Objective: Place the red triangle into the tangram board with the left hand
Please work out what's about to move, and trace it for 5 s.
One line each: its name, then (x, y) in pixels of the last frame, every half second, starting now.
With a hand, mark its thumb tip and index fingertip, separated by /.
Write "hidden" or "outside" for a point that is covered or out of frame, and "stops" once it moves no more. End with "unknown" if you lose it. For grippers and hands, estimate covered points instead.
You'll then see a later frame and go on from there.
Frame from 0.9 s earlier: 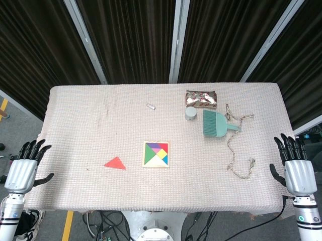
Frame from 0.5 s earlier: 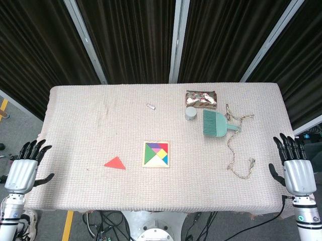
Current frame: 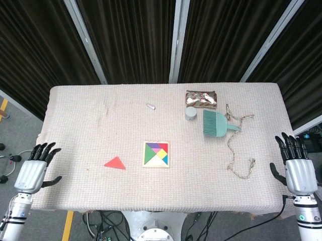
red triangle: (116, 164) (116, 164) (116, 164) (116, 164) (116, 164) (116, 164) (116, 164) (116, 164) (118, 161) (130, 160) (146, 160)
left robot hand: (61, 177)/(60, 149) (89, 180)/(93, 153) (101, 175)/(106, 150) (110, 172)/(114, 150) (114, 170)/(117, 151) (115, 169)/(118, 154) (115, 169)/(118, 156) (115, 169)/(118, 156) (118, 166)/(120, 153) (130, 165)/(132, 152) (146, 165)/(147, 152)
right robot hand: (272, 163)/(276, 137) (275, 162)/(279, 135) (276, 162)/(281, 135) (278, 162)/(283, 135) (278, 163)/(284, 136) (279, 163)/(285, 136) (278, 164)/(284, 137) (279, 164)/(285, 137) (279, 163)/(285, 136) (283, 163)/(292, 136) (288, 162)/(297, 135)

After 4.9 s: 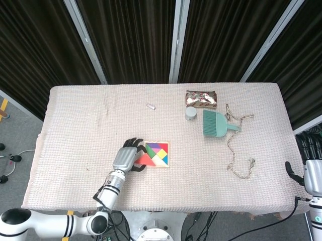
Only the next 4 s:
red triangle: (145, 160) (150, 160) (153, 161) (153, 161) stops
left robot hand: (145, 165)/(146, 152) (150, 165)/(151, 152) (153, 165)/(154, 153) (153, 165)/(155, 151) (147, 163)/(149, 150) (143, 166)/(144, 155) (144, 169)/(146, 159) (146, 170)/(147, 160) (146, 171)/(148, 161)

